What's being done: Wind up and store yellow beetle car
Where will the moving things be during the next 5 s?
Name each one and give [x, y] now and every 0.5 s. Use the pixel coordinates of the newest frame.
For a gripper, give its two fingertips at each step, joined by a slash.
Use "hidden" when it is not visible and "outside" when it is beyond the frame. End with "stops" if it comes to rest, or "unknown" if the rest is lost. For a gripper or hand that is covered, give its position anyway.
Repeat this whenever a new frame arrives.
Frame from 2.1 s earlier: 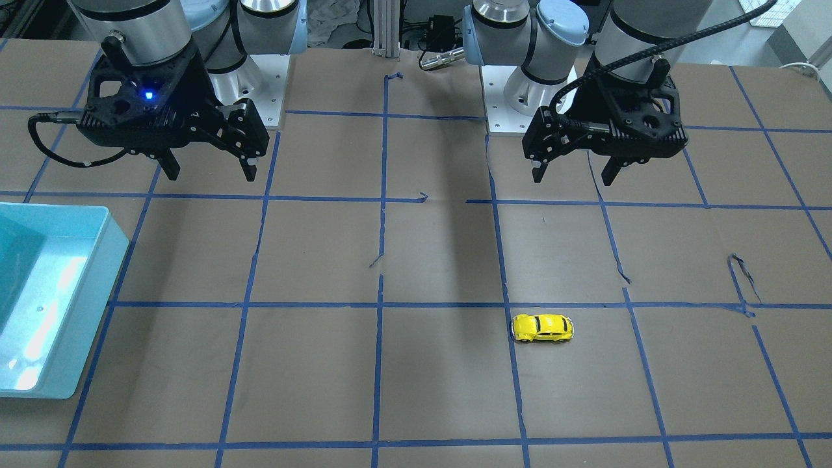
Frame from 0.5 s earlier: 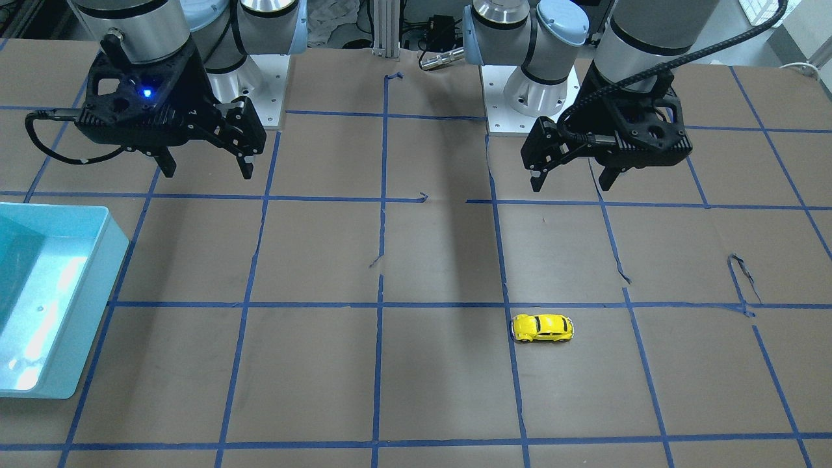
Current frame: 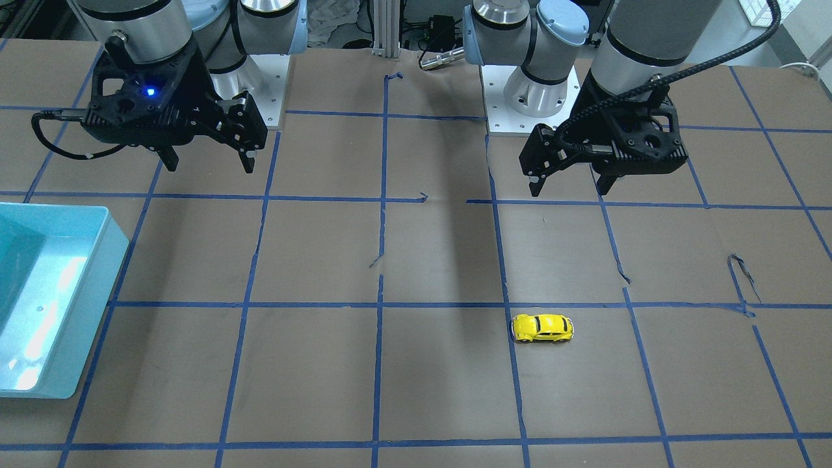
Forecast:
robot's left gripper: [597, 191]/[535, 193] [598, 191]/[536, 193] [594, 212]/[533, 210] [589, 262]/[530, 243] [569, 313]/[524, 277] [555, 332]/[532, 286] [549, 342]/[539, 295] [546, 347]/[539, 300] [545, 346]/[538, 302] [543, 342]/[538, 306] [542, 337]/[539, 313]

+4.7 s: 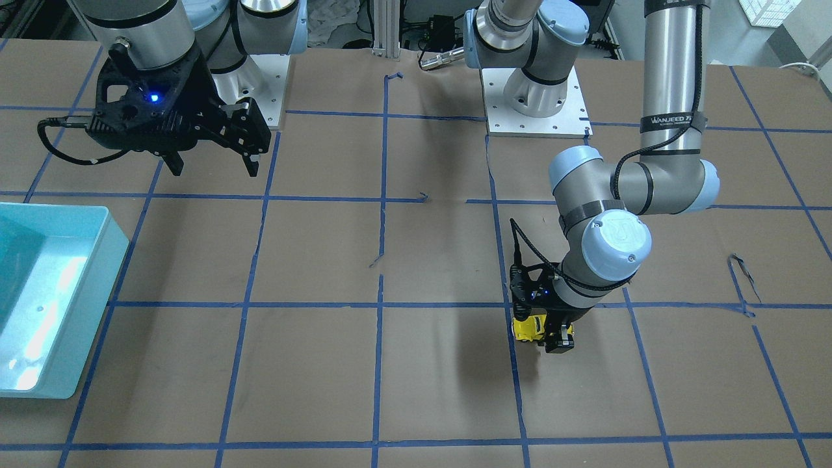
yellow beetle toy car: [543, 328] [554, 329] [568, 329] [588, 326] [607, 323] [616, 321] [576, 320] [434, 319] [282, 319] [225, 320] [168, 322]
robot's left gripper: [543, 341]/[538, 308] [547, 337]/[544, 316] [565, 339]/[562, 318] [587, 335]/[584, 315] [607, 331]/[603, 311] [620, 329]/[616, 309] [626, 336]/[618, 300] [627, 335]/[619, 299] [627, 335]/[619, 299] [625, 335]/[617, 298] [607, 317]/[593, 278]

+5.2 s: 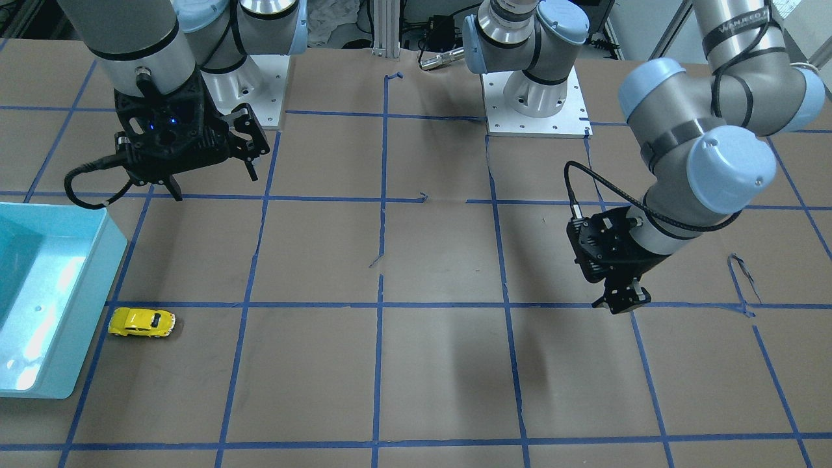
yellow beetle toy car: [142, 322] [142, 322] [142, 322] [142, 322] [142, 322] [142, 322] [142, 322] [142, 320] [143, 317] [115, 313] [57, 307]
robot's left gripper: [592, 295]/[574, 254] [548, 229]/[515, 189] [549, 201]/[500, 171] [555, 193]/[495, 176] [574, 192]/[512, 186] [590, 174]/[527, 174] [591, 164]/[527, 164] [583, 169]/[521, 170] stops
robot's right gripper: [250, 179]/[185, 202] [223, 211]/[178, 257] [180, 255]/[148, 305] [145, 277]/[118, 326] [138, 290]/[115, 339] [148, 290]/[132, 337] [154, 293]/[139, 337] [154, 301]/[144, 331] [153, 305]/[146, 327] [139, 300]/[130, 324] [63, 296]/[52, 322]

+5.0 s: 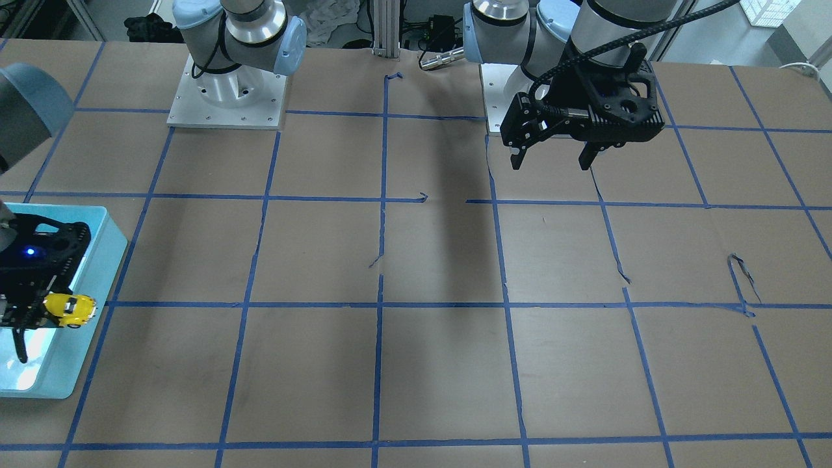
yellow beetle toy car: [62, 308] [9, 294] [21, 288] [32, 288] [37, 292] stops
robot's right gripper: [72, 297]/[61, 323] [8, 284]/outside [24, 276]/[15, 298] [43, 278]/[35, 300] [43, 274]/[30, 304] [5, 238]/outside outside outside [57, 123]/[1, 170] [128, 141]/[62, 174] [185, 170]/[113, 183]

